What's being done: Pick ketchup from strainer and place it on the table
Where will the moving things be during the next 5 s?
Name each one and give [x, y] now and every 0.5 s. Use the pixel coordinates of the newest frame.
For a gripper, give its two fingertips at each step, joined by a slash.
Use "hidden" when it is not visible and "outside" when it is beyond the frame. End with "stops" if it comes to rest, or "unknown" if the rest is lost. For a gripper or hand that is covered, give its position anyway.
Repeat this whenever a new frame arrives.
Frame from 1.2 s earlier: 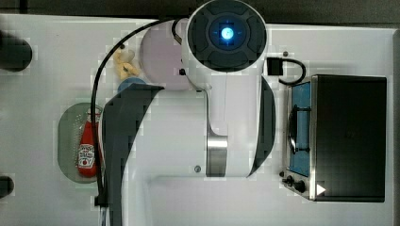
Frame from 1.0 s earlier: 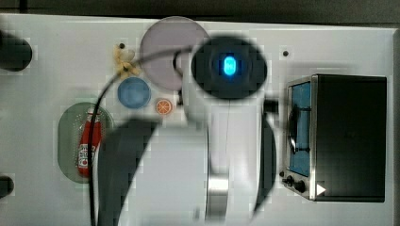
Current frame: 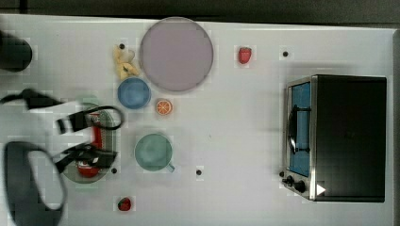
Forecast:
red ketchup bottle: [91, 144] [91, 144] [91, 144] [91, 144] [91, 143] [89, 142] [82, 140] [69, 136] [54, 125] [124, 84] [195, 81]
gripper: [107, 155]/[71, 139] [64, 175]/[29, 169] [74, 169]/[42, 169] [93, 165]/[63, 166] [95, 159]/[67, 160] [102, 160]/[77, 160] [96, 159]/[77, 158] [75, 158]/[54, 153] [60, 150]/[36, 144] [121, 110]/[99, 100] [217, 97]/[196, 85]

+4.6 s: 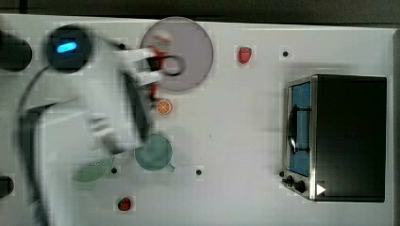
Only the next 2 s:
red ketchup bottle: [151, 77] [211, 82] [236, 96] [217, 114] [214, 117]
gripper: [152, 102]/[130, 91] [233, 102]/[212, 91] [233, 117]/[214, 107] [221, 136]/[198, 125] [230, 123]/[205, 110]

